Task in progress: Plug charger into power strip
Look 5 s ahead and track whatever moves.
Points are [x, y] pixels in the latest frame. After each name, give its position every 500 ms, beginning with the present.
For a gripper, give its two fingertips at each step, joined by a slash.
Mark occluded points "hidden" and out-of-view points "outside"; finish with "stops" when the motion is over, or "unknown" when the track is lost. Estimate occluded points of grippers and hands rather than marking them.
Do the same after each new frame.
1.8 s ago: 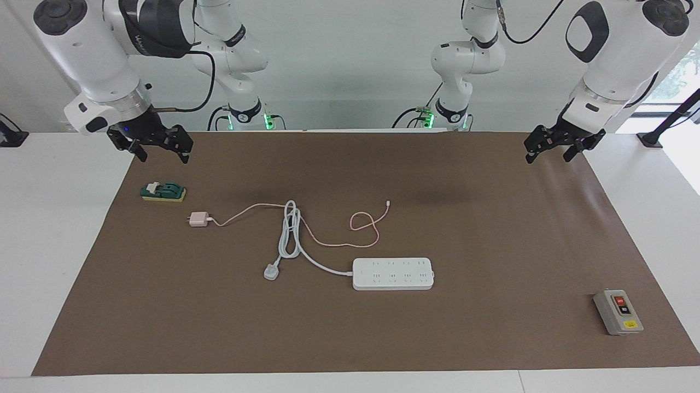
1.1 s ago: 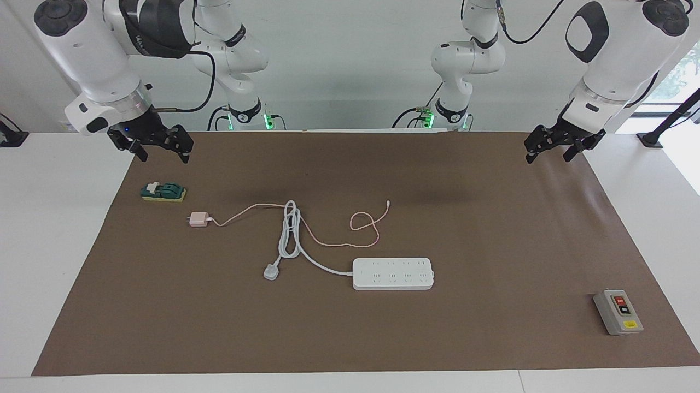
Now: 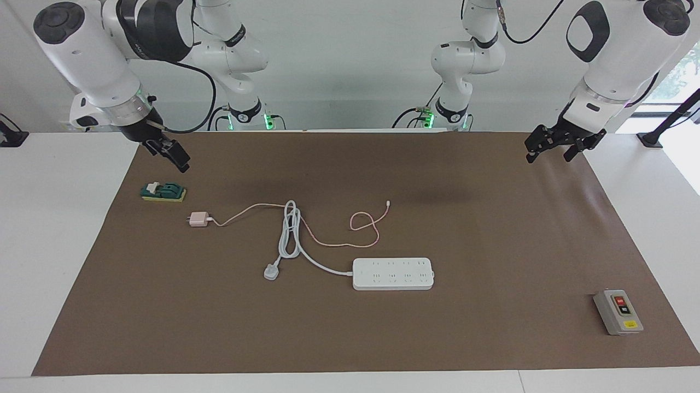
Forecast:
robot's left gripper: [531, 159]/[566, 158] [530, 156]/[564, 155] [482, 161]/[505, 169] [443, 167]/[451, 185] [420, 185]/[419, 203] [410, 184]/[407, 205] [397, 186]/[393, 208] [397, 190]/[393, 211] [396, 190]/[391, 209] [392, 190]/[388, 208] [390, 192]/[387, 210]
robot's right gripper: [157, 153]/[184, 169] [165, 154]/[176, 180] [164, 173]/[160, 202] [176, 187]/[172, 214] [187, 190]/[184, 215] [191, 197]/[193, 219] [189, 201]/[191, 223] [194, 203]/[193, 226] [196, 205]/[194, 229] [199, 209]/[198, 226] [203, 216]/[202, 229]

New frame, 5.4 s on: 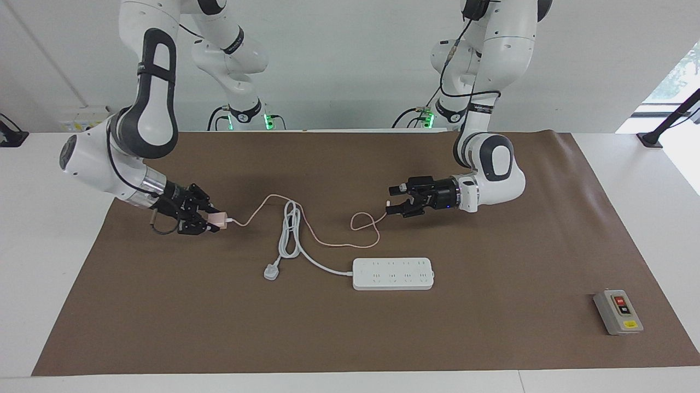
pink charger with cable: [218, 219] [253, 214] [293, 212] [331, 205] [348, 202] [367, 202] [377, 208] [382, 212] stops
robot's left gripper: [392, 193]/[388, 210] [392, 193]/[389, 211] [392, 193]/[389, 211] [392, 192]/[388, 211] [390, 194]/[387, 212] [385, 193]/[383, 212] [383, 192]/[382, 212] [383, 195]/[382, 214] [384, 196]/[384, 215] [386, 197]/[386, 216] [383, 209]/[383, 215]
robot's right gripper: [218, 216]/[217, 229] [252, 208]/[252, 223] [294, 208]/[293, 222] [330, 202]/[331, 215] [353, 195]/[354, 208] [365, 195]/[366, 208] [376, 205]/[377, 218] stops

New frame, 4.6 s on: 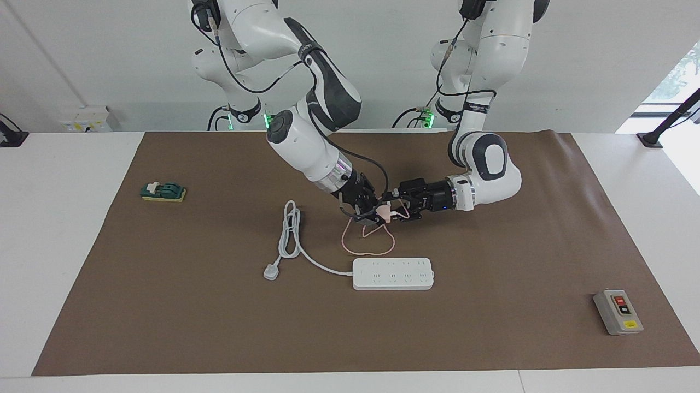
pink charger with cable: [384, 212] [384, 214] [384, 214] [392, 221] [408, 229] [448, 223] [490, 216] [505, 215] [517, 214] [521, 212] [511, 216]
robot's left gripper: [386, 198]/[385, 216] [383, 209]/[383, 215] [383, 209]/[383, 215] [392, 213]/[392, 220] [413, 224]/[415, 229] [464, 219]/[469, 221] [488, 209]/[496, 210] [503, 210]/[511, 209] [513, 212]/[516, 206] [529, 211]/[531, 203] [497, 218]/[497, 209]
robot's right gripper: [380, 208]/[381, 222] [379, 209]/[381, 222] [379, 208]/[381, 222] [376, 200]/[378, 228] [357, 202]/[358, 230] [297, 196]/[303, 223] [259, 175]/[274, 197] [209, 169]/[233, 185] [177, 162]/[212, 168] [173, 159]/[208, 165] [164, 156]/[201, 157]

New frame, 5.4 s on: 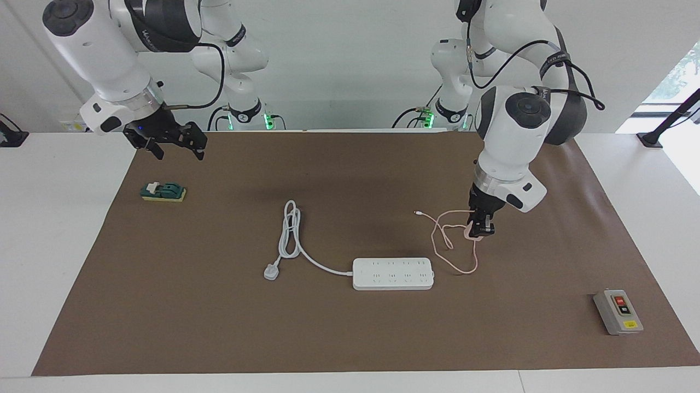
pink charger with cable: [476, 231] [468, 240] [441, 247] [433, 255] [430, 257] [426, 257] stops
robot's left gripper: [474, 234]/[473, 224] [459, 245]/[456, 235] [442, 249]/[439, 239] [432, 259]/[430, 250] [429, 262]/[427, 252] [421, 261]/[419, 251] stops

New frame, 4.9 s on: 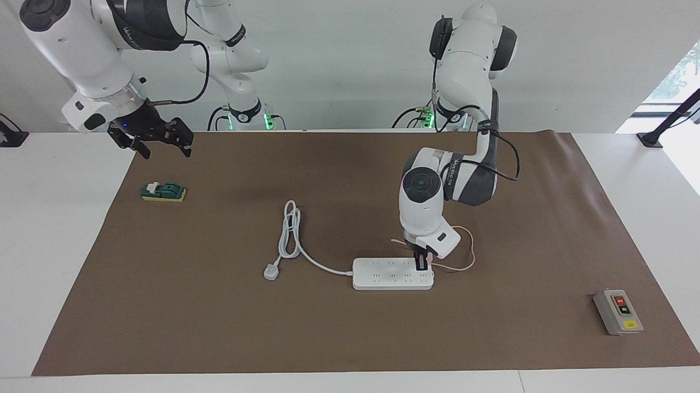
robot's left gripper: [421, 264]/[420, 254] [417, 267]/[417, 251] [433, 263]/[429, 233] [494, 230]/[495, 200] [572, 191]/[586, 167] [593, 154]/[622, 139] [561, 135]/[593, 125] [538, 137]/[572, 133] [529, 138]/[564, 135] stops

